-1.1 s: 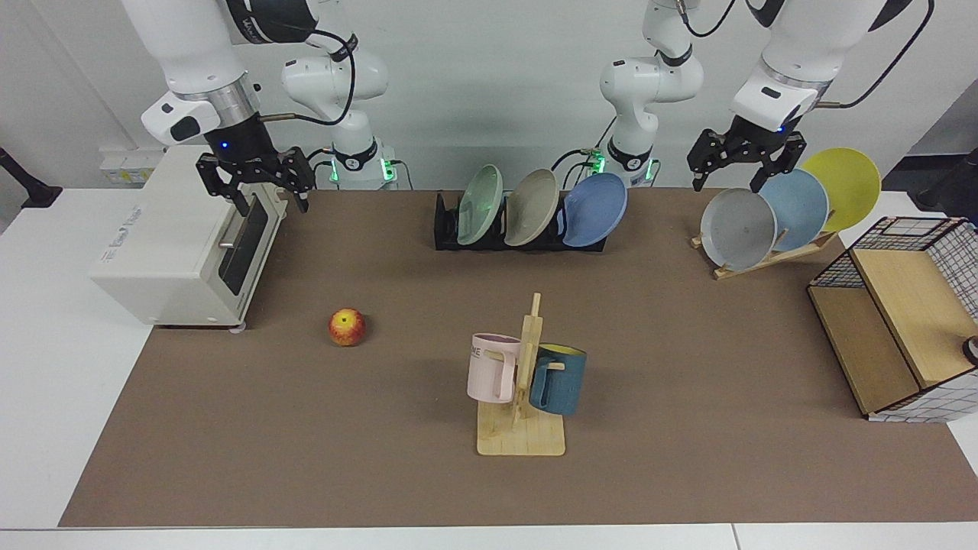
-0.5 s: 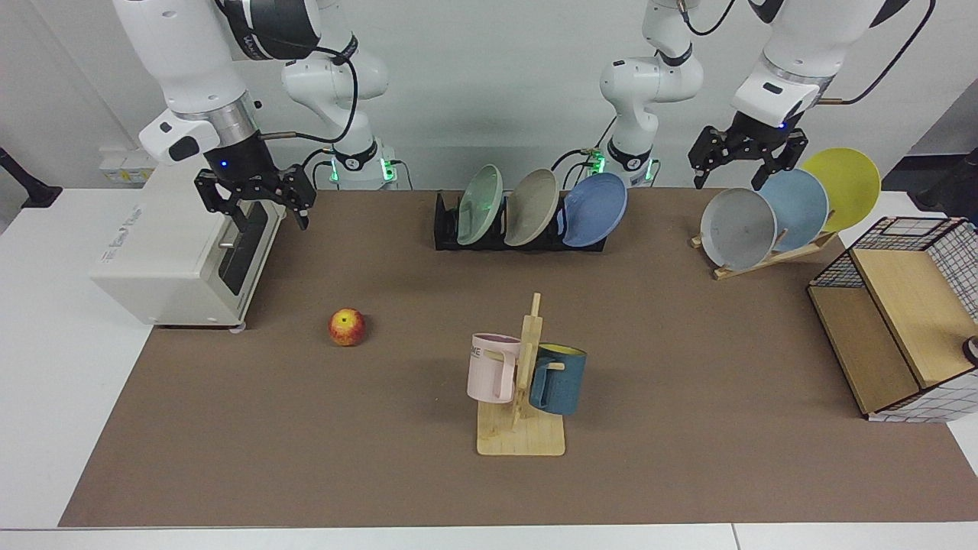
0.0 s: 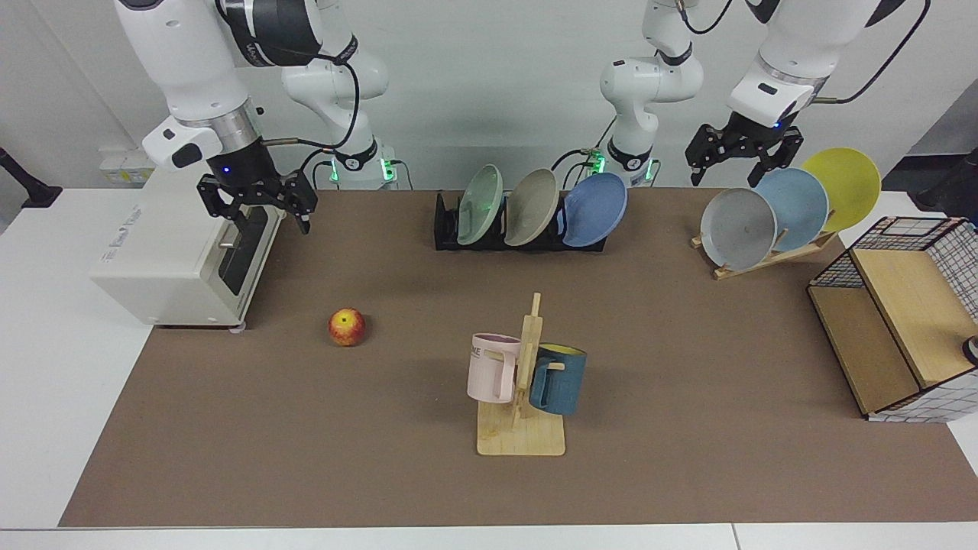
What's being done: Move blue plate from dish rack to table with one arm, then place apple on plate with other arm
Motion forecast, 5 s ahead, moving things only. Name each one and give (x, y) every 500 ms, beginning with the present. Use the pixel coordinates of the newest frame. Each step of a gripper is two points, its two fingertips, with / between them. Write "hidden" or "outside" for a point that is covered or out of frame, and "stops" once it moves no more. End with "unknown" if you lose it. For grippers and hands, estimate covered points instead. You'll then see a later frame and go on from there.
blue plate: (591, 209) (591, 209) (591, 209) (591, 209) (590, 206) (602, 204) (621, 227) (587, 279) (550, 300) (527, 303) (525, 304)
red apple: (347, 327) (347, 327) (347, 327) (347, 327) (347, 327) (342, 321) (327, 290) (320, 272) (321, 271) (327, 277) (376, 284)
robot's left gripper: (695, 183)/(749, 184) (655, 185)/(702, 188) (614, 208)/(655, 212) (597, 205)/(635, 208) (604, 206)/(610, 206) (620, 196)/(626, 196) (647, 224)/(654, 225) (614, 288)/(619, 289) (568, 299)/(573, 301) (557, 296)/(572, 300) (613, 279)/(634, 282)
robot's right gripper: (250, 235)/(306, 233) (262, 247)/(314, 246) (288, 287)/(336, 287) (312, 309)/(357, 308) (326, 334)/(368, 333) (332, 332)/(365, 331) (314, 300)/(352, 298) (304, 279)/(344, 276) (305, 279)/(345, 276) (311, 286)/(350, 283) (360, 295)/(398, 293)

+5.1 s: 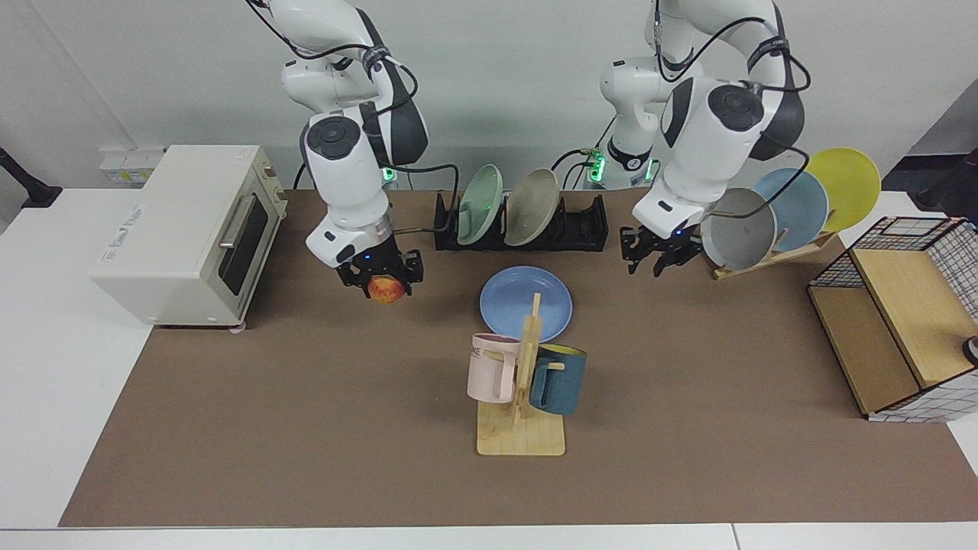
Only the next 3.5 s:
red apple: (387, 286) (466, 272) (505, 281) (518, 289) stops
robot's left gripper: (631, 272)/(653, 274) (664, 224)/(717, 227) (673, 210)/(727, 211) stops
robot's right gripper: (372, 296)/(409, 294) (452, 280)/(487, 281) (490, 288)/(522, 291) (505, 296)/(535, 299) (507, 286)/(548, 290) (444, 274)/(493, 274) (318, 255)/(373, 253) unknown

